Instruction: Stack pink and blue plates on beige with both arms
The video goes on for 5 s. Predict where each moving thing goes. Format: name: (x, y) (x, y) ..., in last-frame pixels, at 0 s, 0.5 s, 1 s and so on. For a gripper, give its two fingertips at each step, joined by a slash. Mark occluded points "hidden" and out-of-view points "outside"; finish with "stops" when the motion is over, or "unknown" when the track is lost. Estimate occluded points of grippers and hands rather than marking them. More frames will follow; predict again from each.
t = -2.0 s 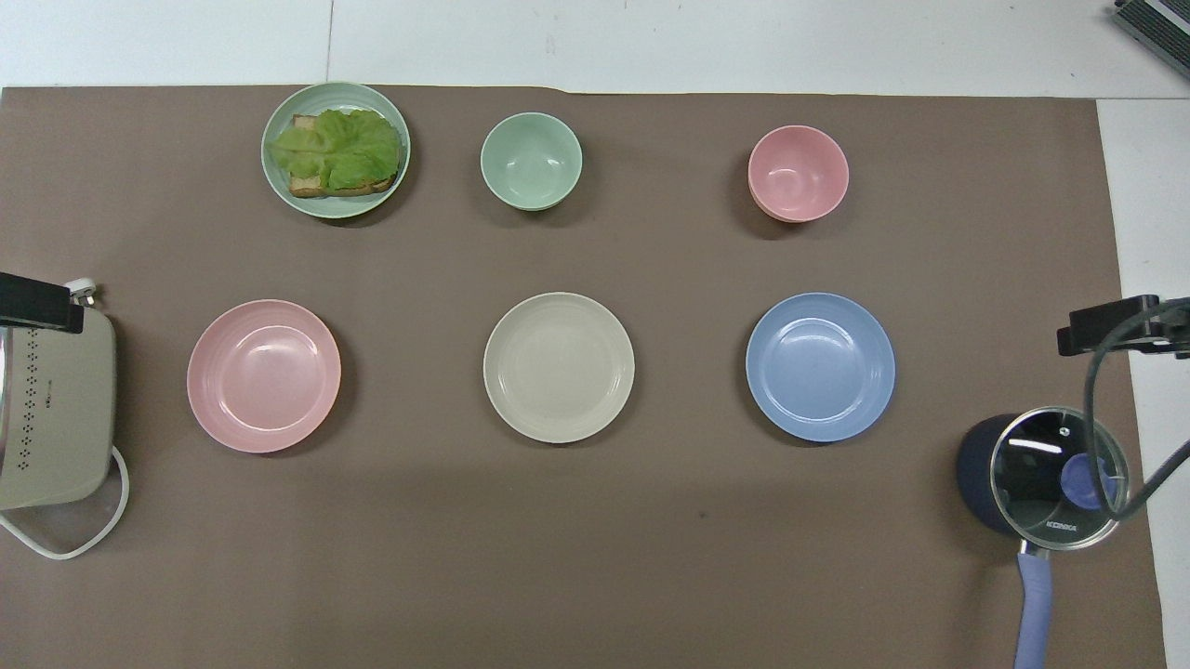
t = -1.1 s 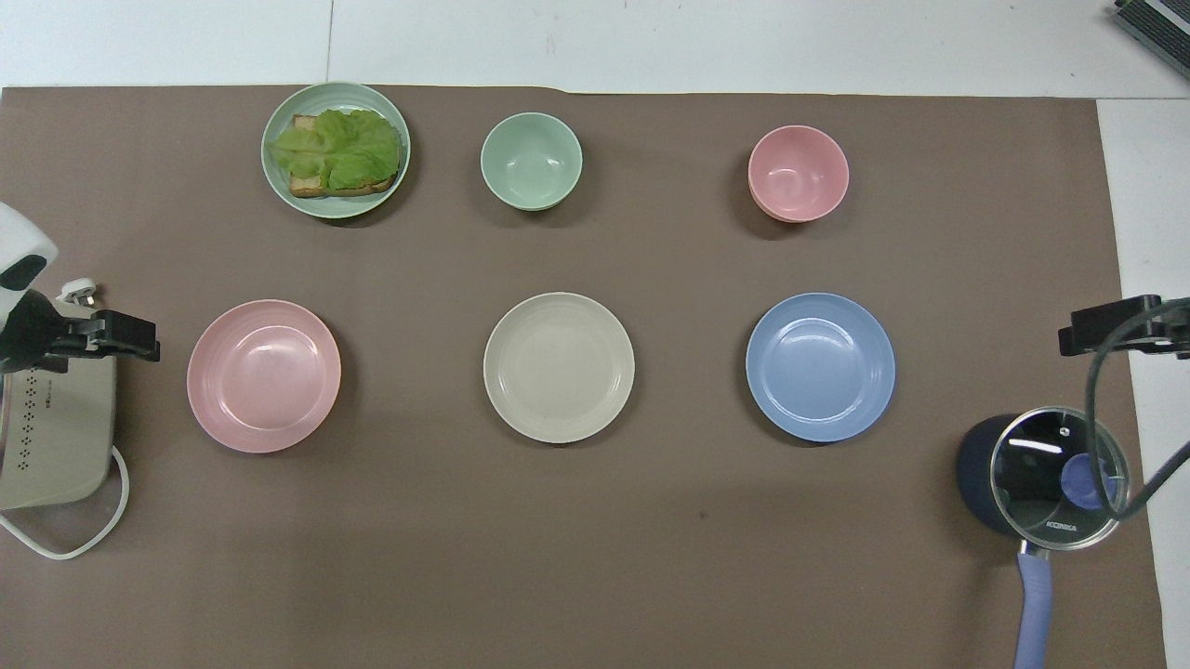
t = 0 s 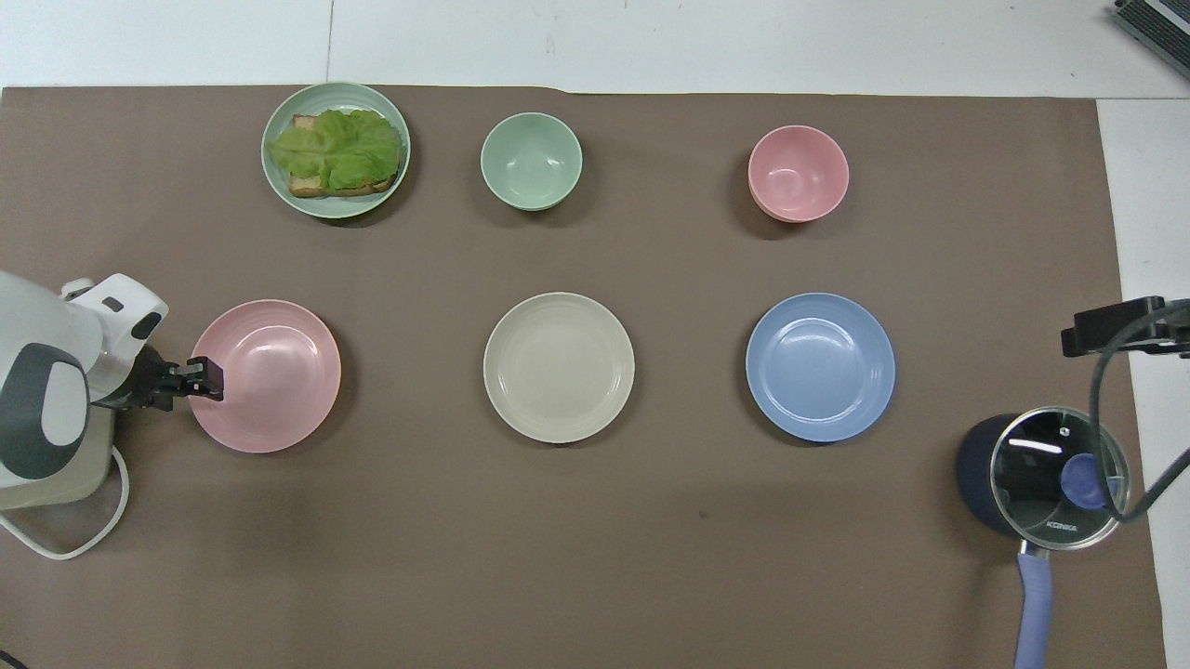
pink plate: (264, 375) (264, 375) (275, 390) (294, 358) (406, 335) (538, 357) (551, 363) stops
robot's left gripper: (217, 391)/(168, 401) (220, 400)/(177, 410) (202, 407)/(199, 408) (199, 377)/(196, 378) (316, 357)/(314, 358) (462, 381)/(459, 382) (483, 386)/(480, 387) (490, 385)/(484, 387) (473, 351)/(414, 375) (269, 304)/(176, 321) (98, 306)/outside

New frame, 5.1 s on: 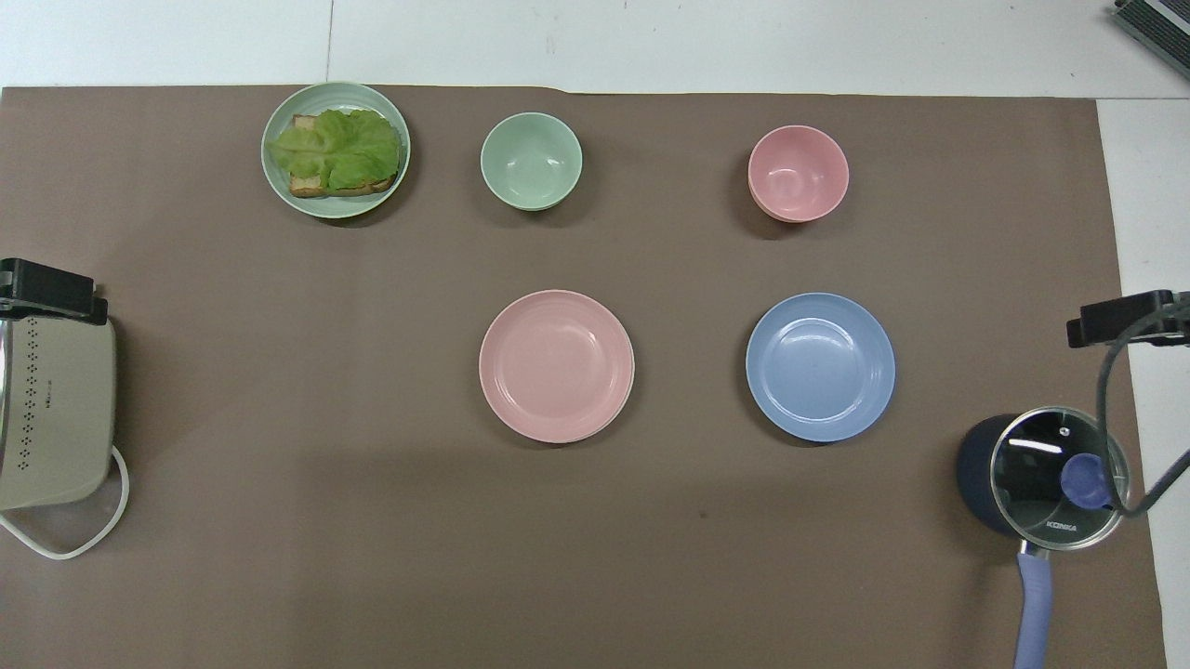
robot's right gripper: (1186, 334)/(1078, 334) (1186, 334)/(1078, 334) (1186, 334)/(1078, 334) outside/(1082, 334) outside/(1085, 342) (1173, 341)/(1066, 341) (1048, 323)/(963, 327) (980, 328)/(909, 337) (923, 352)/(862, 358) (912, 359)/(853, 368) (902, 369)/(857, 374)

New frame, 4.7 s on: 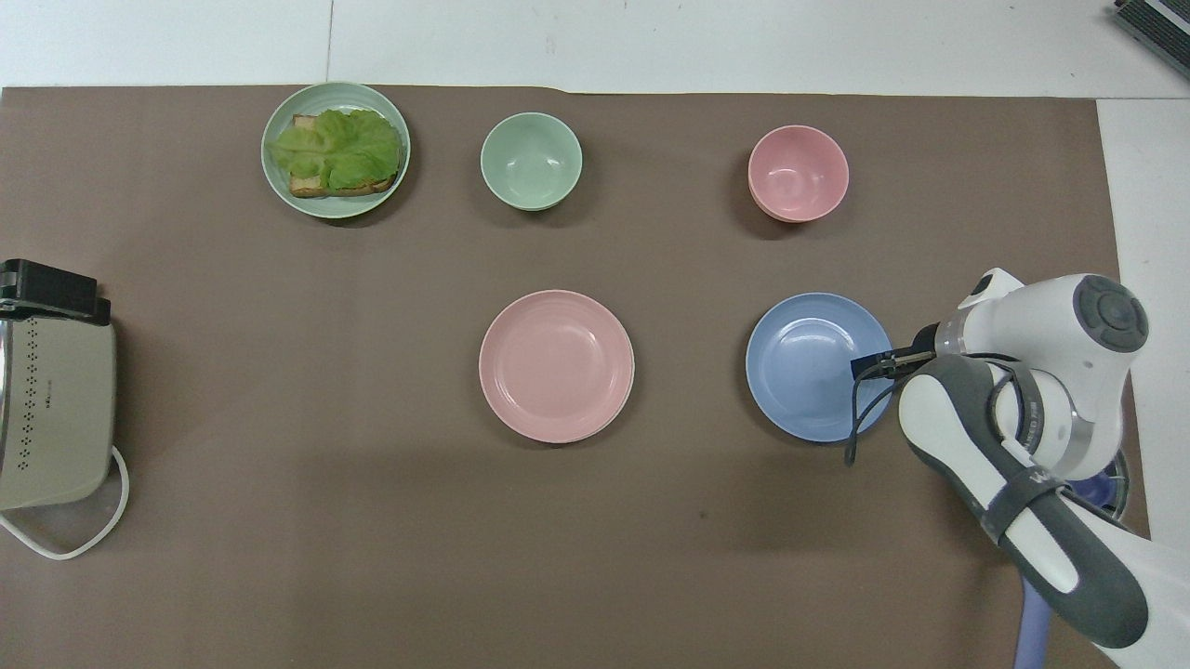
blue plate: (820, 366) (820, 366) (816, 342) (738, 328) (608, 327) (568, 342) (561, 356) stops
robot's right gripper: (914, 364)/(855, 372) (889, 371)/(864, 374) (892, 344)/(889, 344) (819, 328)/(815, 328) (692, 332)/(688, 332) (636, 356)/(633, 356) (632, 365)/(628, 364) (648, 370)/(609, 362) (764, 315)/(692, 307) (913, 292)/(829, 281) (1092, 322)/(995, 308)

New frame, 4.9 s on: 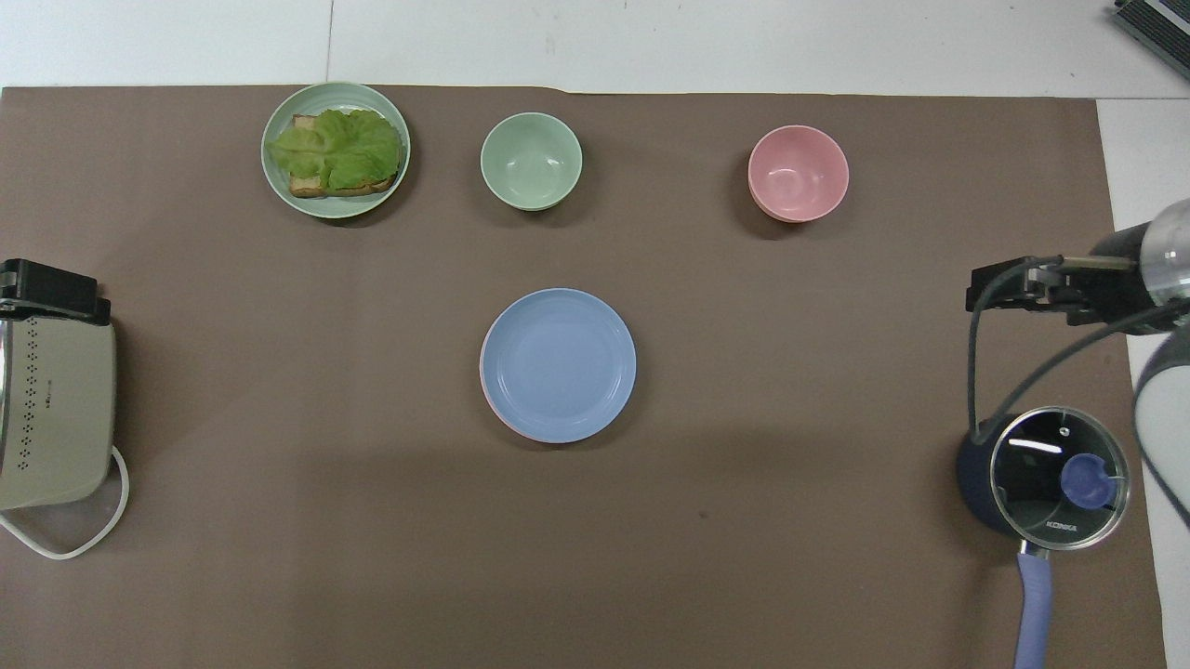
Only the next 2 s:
robot's right gripper: (1069, 314)/(974, 301) (1134, 339)/(1031, 327) (1161, 344)/(1052, 338) (1167, 361)/(1057, 355) (1188, 364)/(1077, 355)

